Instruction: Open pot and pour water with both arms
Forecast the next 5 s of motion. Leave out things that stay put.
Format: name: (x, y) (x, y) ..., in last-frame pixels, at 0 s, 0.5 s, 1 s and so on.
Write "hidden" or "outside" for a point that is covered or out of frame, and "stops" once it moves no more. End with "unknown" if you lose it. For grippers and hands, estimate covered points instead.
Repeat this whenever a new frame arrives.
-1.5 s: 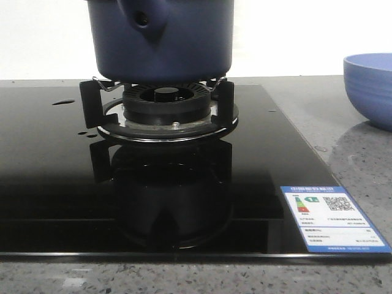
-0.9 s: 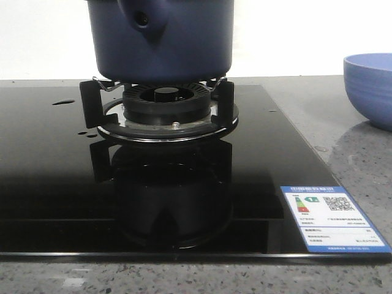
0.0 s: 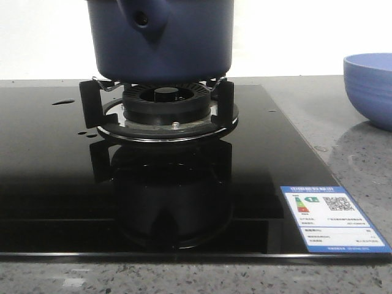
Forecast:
light blue bowl: (371, 88) (371, 88) (371, 88) (371, 88) (371, 88) (371, 88) (371, 88) (371, 88) (371, 88) (371, 88) (370, 78)

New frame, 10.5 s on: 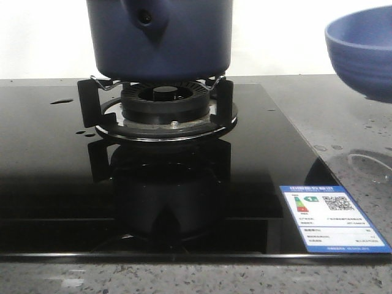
light blue bowl: (364, 53) (359, 81) (361, 86) stops

